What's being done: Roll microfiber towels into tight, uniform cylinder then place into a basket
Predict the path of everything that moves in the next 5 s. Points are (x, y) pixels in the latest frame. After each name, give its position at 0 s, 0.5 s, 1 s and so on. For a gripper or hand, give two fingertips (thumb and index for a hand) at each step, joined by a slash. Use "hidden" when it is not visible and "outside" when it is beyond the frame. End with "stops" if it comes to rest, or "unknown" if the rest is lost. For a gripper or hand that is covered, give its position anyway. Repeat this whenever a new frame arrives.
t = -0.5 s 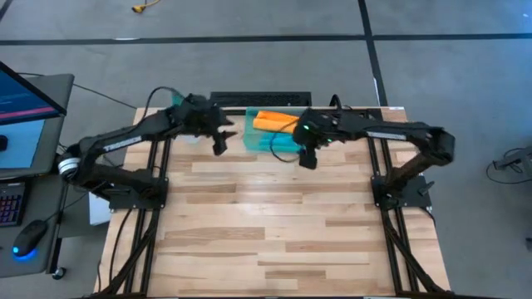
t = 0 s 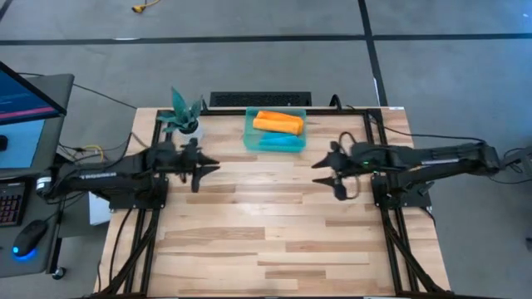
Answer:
human hand: outside outside outside outside outside outside outside (0, 282)/(13, 273) (6, 248)/(20, 245) (22, 233)/(36, 228) (22, 232)/(36, 228)
robot's left gripper: (221, 160)/(222, 164) (207, 171)/(207, 171) (210, 174)/(210, 175) stops
robot's right gripper: (311, 180)/(310, 167) (337, 183)/(334, 168) (330, 189)/(328, 175) stops

